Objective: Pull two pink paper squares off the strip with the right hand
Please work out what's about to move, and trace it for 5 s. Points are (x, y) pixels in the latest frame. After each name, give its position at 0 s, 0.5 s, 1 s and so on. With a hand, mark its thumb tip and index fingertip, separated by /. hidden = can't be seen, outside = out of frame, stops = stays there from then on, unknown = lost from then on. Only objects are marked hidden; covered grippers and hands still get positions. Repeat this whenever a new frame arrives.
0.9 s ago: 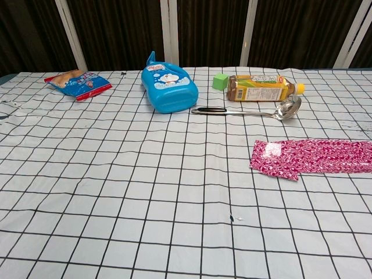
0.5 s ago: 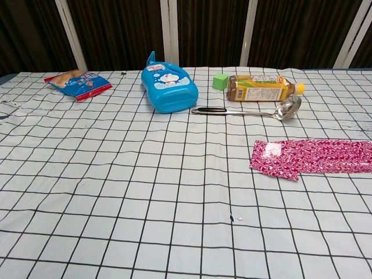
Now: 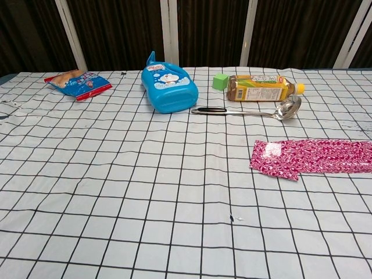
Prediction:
pink patterned paper square: (266, 156) (266, 156) (266, 156) (266, 156) (266, 156) (266, 156) (267, 156) (263, 158) (248, 159) (227, 164) (220, 166)
five-fingered robot hand: outside outside (362, 116)/(317, 100) (312, 144)/(275, 131) (296, 156)/(264, 145) (302, 163)/(273, 153) (298, 168)/(271, 158) (294, 169)/(266, 159) (277, 173)/(251, 162) (256, 177)/(230, 166) (247, 166)/(221, 155)

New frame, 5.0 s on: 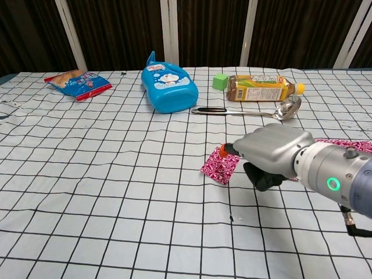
pink patterned paper square: (276, 161) (276, 161) (276, 161) (275, 163) (271, 172) (273, 193) (281, 213) (285, 217) (287, 220) stops
five-fingered robot hand: (247, 166)/(221, 155) (282, 160)/(256, 150) (299, 167)/(272, 157) (302, 172)/(273, 161) (300, 182)/(270, 170) (308, 204)/(273, 189) (320, 215)/(278, 197) (323, 164)/(281, 134) (325, 133)/(283, 96) outside outside

